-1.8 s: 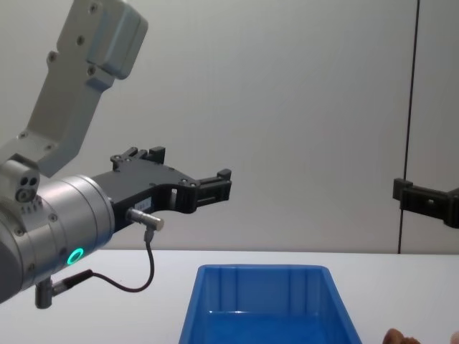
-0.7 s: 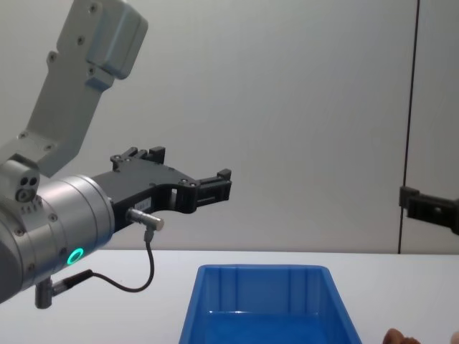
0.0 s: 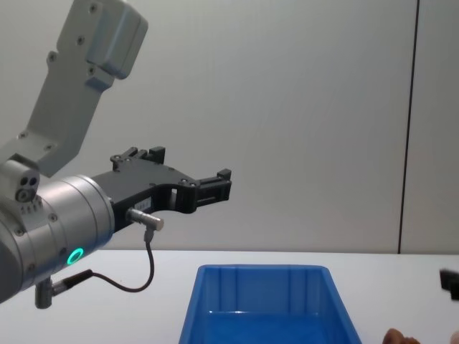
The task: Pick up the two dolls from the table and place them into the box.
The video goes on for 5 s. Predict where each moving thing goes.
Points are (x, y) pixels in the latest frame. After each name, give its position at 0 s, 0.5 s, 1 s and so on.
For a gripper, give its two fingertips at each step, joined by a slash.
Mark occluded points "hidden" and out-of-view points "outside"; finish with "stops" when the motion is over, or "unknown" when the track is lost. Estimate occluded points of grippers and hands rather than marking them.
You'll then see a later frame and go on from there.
pink pig figurine: (458, 341) hidden (458, 341) (458, 341) (446, 313) (432, 277) (418, 242) (355, 236) (287, 302) (261, 343) (261, 343)
right gripper: (445, 279)/(458, 253) (449, 328)/(458, 301) outside outside outside outside (409, 258)/(432, 249) (348, 258)/(370, 248) (302, 289)/(337, 269) (303, 292)/(356, 262) (361, 291)/(417, 263)

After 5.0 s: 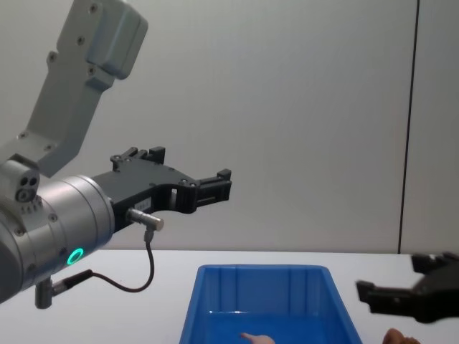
pink pig figurine: (261, 343) (261, 343) (261, 343) (261, 343) (261, 343) (261, 343) (256, 342) (247, 341) (236, 342) (225, 342) (223, 343)
brown lion figurine: (400, 342) (400, 342) (401, 342) (405, 341) (404, 315) (371, 247) (326, 301) (296, 337) (277, 339) (258, 341) (254, 342)
left gripper: (159, 153)/(226, 177) (159, 153)/(226, 177) (159, 153)/(226, 177) (159, 153)/(226, 177) (159, 153)/(226, 177) (159, 153)/(226, 177) (159, 153)/(226, 177) (159, 154)/(225, 178) (159, 155)/(225, 180) (159, 156)/(224, 182) (124, 199)/(190, 229)
right gripper: (361, 291)/(417, 263) (382, 324)/(438, 300) (398, 343)/(444, 329) (402, 343)/(423, 343) (398, 323)/(416, 313) (365, 256)/(385, 243) (316, 251)/(345, 234) (311, 260)/(347, 239) (336, 268)/(378, 242) (362, 276)/(408, 244) (371, 278)/(419, 244)

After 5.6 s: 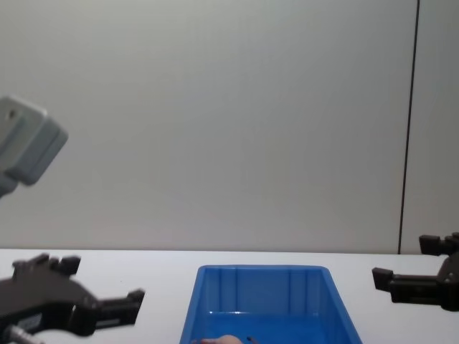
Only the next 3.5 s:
blue round toy: hidden hidden hidden hidden hidden (103, 305) (157, 307) (223, 310)
left gripper: (73, 264)/(138, 297) outside outside outside outside (89, 296)/(105, 311) (142, 250)/(164, 268) (208, 193)/(238, 214)

